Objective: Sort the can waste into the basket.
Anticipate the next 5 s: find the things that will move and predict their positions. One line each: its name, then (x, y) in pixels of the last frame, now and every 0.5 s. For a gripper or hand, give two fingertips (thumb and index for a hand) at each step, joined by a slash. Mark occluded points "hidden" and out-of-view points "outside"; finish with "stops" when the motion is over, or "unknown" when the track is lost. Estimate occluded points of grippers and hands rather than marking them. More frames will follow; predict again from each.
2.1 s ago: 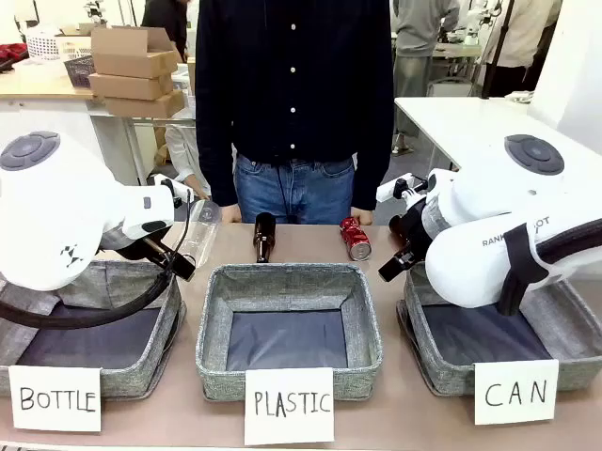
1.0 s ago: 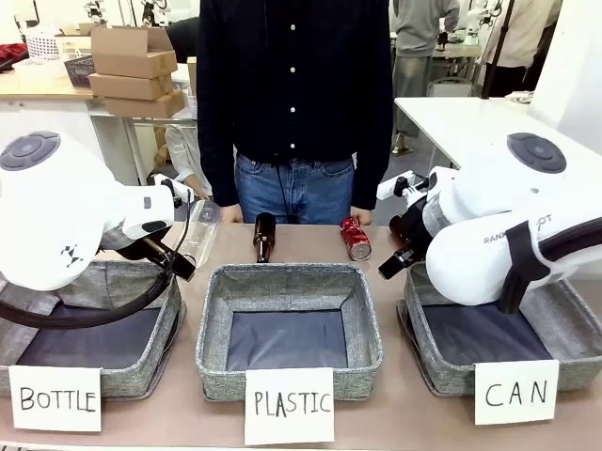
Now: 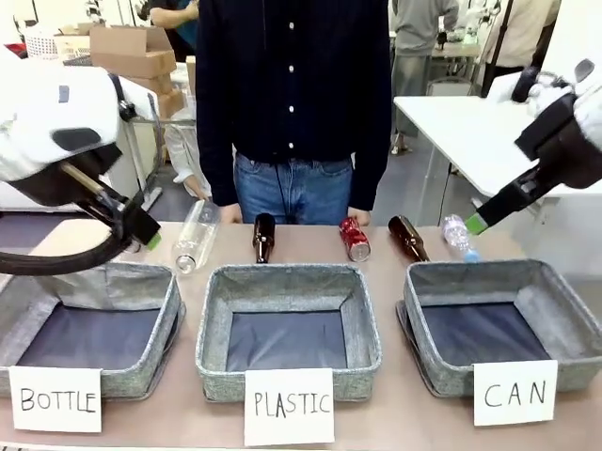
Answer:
brown glass bottle: (264, 237) (264, 237) (264, 237) (264, 237) (268, 200) (272, 162) (271, 96) (267, 9) (162, 144) (92, 334) (98, 333)
hand on the left: (239, 223)/(230, 227) (239, 223)/(230, 227) (239, 223)/(231, 227) (241, 223)/(232, 227) (260, 189)/(246, 197) (278, 155)/(261, 166) (284, 90)/(266, 101) (281, 4)/(266, 11) (190, 155)/(137, 143) (113, 330)/(65, 333) (200, 227)/(181, 238)
robot's left gripper: (153, 241)/(107, 211) (149, 179)/(122, 177) outside/(4, 72) (21, 55)/(36, 102) (10, 49)/(27, 98) (13, 51)/(30, 100) stops
robot's right gripper: (509, 203)/(474, 223) (508, 218)/(490, 206) (570, 207)/(592, 152) (571, 214)/(591, 159) (572, 213)/(592, 159) (571, 214)/(591, 160) (571, 214)/(592, 160) (571, 214)/(592, 160) (571, 214)/(592, 160) (553, 217)/(564, 166) (493, 210)/(487, 175)

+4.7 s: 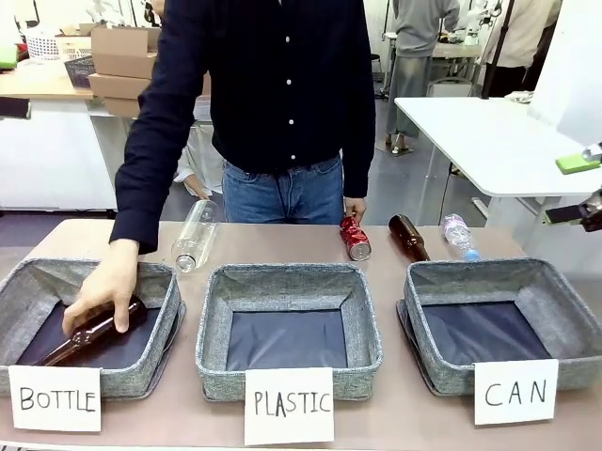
brown glass bottle: (96, 334) (100, 333) (106, 335) stops
large clear plastic bottle: (197, 236) (197, 236) (197, 236) (197, 236) (197, 236) (197, 236) (200, 231) (235, 169) (271, 49) (276, 29) (286, 211)
crushed red can: (356, 239) (356, 239) (356, 239) (356, 239) (356, 239) (356, 239) (356, 238) (361, 238) (379, 218) (461, 234) (511, 261)
hand on the left: (121, 330)/(68, 335) (253, 159)/(257, 173) (219, 211)/(212, 218) (211, 221)/(202, 227) (217, 221)/(207, 226) (221, 213)/(199, 218) (226, 205)/(191, 209) (248, 163)/(222, 178) (278, 45)/(265, 52) (288, 27)/(263, 19) (296, 201)/(269, 208)
hand on the right: (347, 216)/(356, 223) (340, 224)/(348, 227) (333, 223)/(340, 226) (330, 223)/(337, 225) (330, 223)/(337, 226) (338, 223)/(345, 227) (345, 224)/(353, 227) outside (345, 224)/(353, 226) stops
robot's right gripper: (545, 217)/(554, 168) (454, 210)/(436, 184) (441, 212)/(419, 190) (375, 212)/(346, 196) (373, 229)/(341, 222) (365, 239)/(341, 234) (360, 241)/(347, 239) (363, 242)/(348, 240) (371, 227)/(356, 225) (472, 229)/(458, 225) (508, 274)/(496, 269)

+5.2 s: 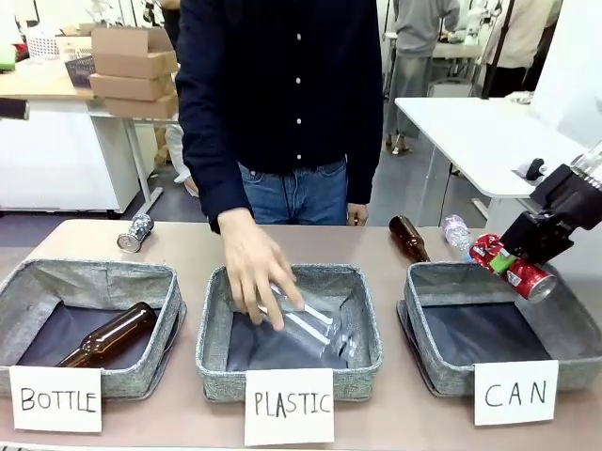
large clear plastic bottle: (294, 324) (288, 337) stops
crushed red can: (512, 267) (456, 326) stops
brown glass bottle: (409, 239) (409, 239) (409, 239) (409, 239) (409, 239) (409, 239) (409, 239) (388, 201) (335, 107) (293, 30) (294, 28)
hand on the left: (301, 307)/(279, 328) (285, 294)/(270, 308) (259, 172)/(259, 182) (230, 223)/(221, 229) (221, 223)/(212, 229) (232, 223)/(224, 229) (238, 223)/(230, 229) (239, 223)/(230, 229) (238, 223)/(230, 229) (240, 222)/(233, 228) (252, 216)/(247, 224)
hand on the right: (351, 224)/(358, 225) (352, 224)/(359, 226) (346, 224)/(354, 227) (335, 224)/(343, 225) (332, 224)/(339, 225) (340, 223)/(349, 225) (369, 232)/(387, 233) (376, 200)/(396, 207) (334, 98)/(336, 117) (300, 16)/(289, 46) (302, 13)/(290, 43)
robot's left gripper: (11, 55)/(27, 103) (11, 55)/(27, 103) (11, 55)/(27, 103) (11, 55)/(26, 103) (11, 56)/(27, 104) (11, 56)/(27, 104) (11, 56)/(27, 104) (49, 109)/(18, 125) (78, 166)/(31, 167) (78, 163)/(33, 164) outside
robot's right gripper: (509, 272)/(494, 266) (517, 270)/(493, 258) (514, 262)/(488, 247) (492, 185)/(508, 141) (492, 173)/(517, 124) stops

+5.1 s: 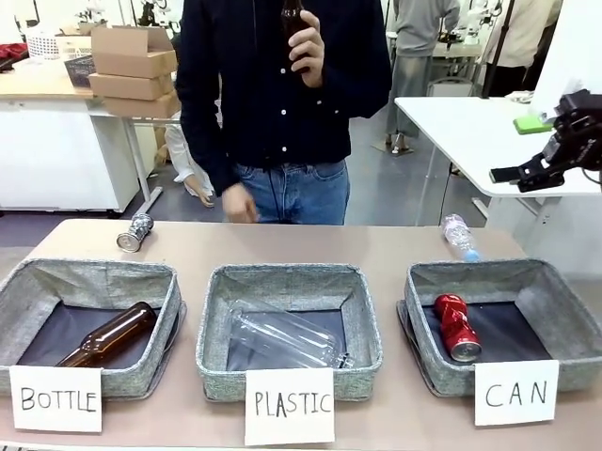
brown glass bottle: (294, 27) (282, 32) (209, 132) (135, 233) (62, 334) stops
small plastic bottle with blue cap: (459, 237) (459, 237) (459, 237) (459, 237) (459, 237) (459, 237) (459, 237) (459, 237) (459, 237) (457, 236) (360, 146)
hand on the left: (255, 215)/(249, 224) (288, 26)/(298, 37) (219, 113)/(208, 123) (151, 199)/(117, 210) (83, 286)/(26, 296) (205, 233)/(189, 240) (217, 223)/(209, 229) (221, 223)/(212, 229) (232, 223)/(224, 229) stops
hand on the right: (302, 12)/(290, 42) (292, 10)/(284, 34) (306, 81)/(303, 97) (320, 152)/(322, 161) (334, 223)/(341, 225) (327, 223)/(334, 225) (325, 223)/(332, 225) (325, 223)/(333, 225) (332, 223)/(340, 225) (421, 234)/(442, 232) (357, 139)/(358, 154)
robot's left gripper: outside outside outside outside outside outside (80, 144)/(38, 152) (98, 177)/(55, 181) (130, 189)/(91, 192) (153, 218)/(119, 222) (159, 233)/(126, 237)

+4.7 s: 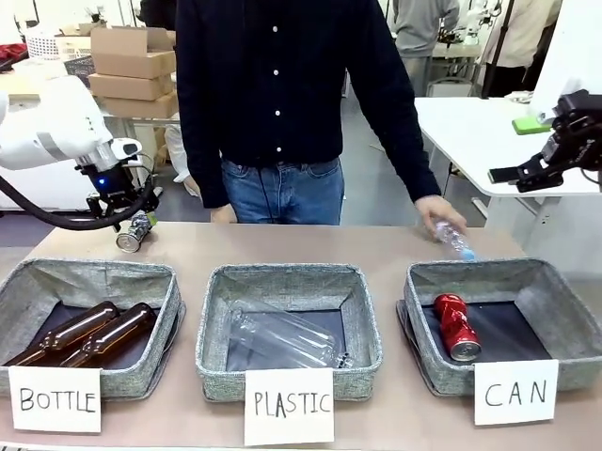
small plastic bottle with blue cap: (451, 236) (298, 86) (293, 8) (301, 111) (308, 214) (315, 317) stops
crushed black and silver can: (135, 232) (137, 232) (143, 232) (121, 227) (99, 221) (77, 216) (129, 208) (214, 205) (406, 227) (473, 252) (483, 257)
hand on the left: (235, 222)/(227, 228) (238, 223)/(229, 229) (238, 223)/(229, 229) (235, 223)/(226, 230) (232, 223)/(223, 230) (229, 224)/(220, 230) (221, 224)/(213, 230) (216, 224)/(208, 230) (223, 224)/(214, 230) (235, 222)/(227, 229) (237, 224)/(229, 230)
hand on the right: (434, 234)/(455, 233) (306, 75)/(293, 101) (303, 1)/(295, 3) (314, 64)/(309, 69) (325, 127)/(322, 136) (337, 191)/(335, 202) (335, 209)/(338, 216) (333, 224)/(340, 226) outside (347, 223)/(354, 226) (346, 225)/(354, 227)
robot's left gripper: (153, 224)/(120, 229) (163, 234)/(130, 238) (149, 239)/(145, 239) (153, 238)/(141, 239) (134, 209)/(121, 211) (88, 226)/(79, 223) (90, 221)/(81, 219) (232, 211)/(228, 205) (411, 247)/(410, 235) (487, 272)/(485, 258) (481, 280)/(478, 267)
robot's right gripper: (493, 176)/(515, 128) (493, 176)/(515, 128) (493, 176)/(515, 128) (493, 176)/(515, 128) (493, 176)/(515, 128) (493, 175)/(516, 128) (493, 176)/(515, 128) (587, 159)/outside outside outside outside

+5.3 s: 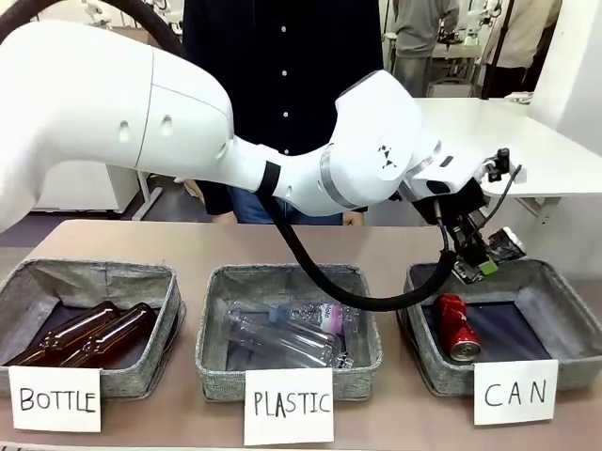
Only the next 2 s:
crushed red can: (457, 327) (451, 327) (446, 326) stops
crushed black and silver can: (486, 256) (501, 290) (516, 325) (528, 352) (528, 352)
robot's left gripper: (497, 272)/(493, 260) (499, 275)/(491, 244) (498, 276)/(490, 247) (471, 261)/(458, 234) (319, 181)/(298, 171)
robot's right gripper: outside outside outside outside (582, 186)/(600, 147)

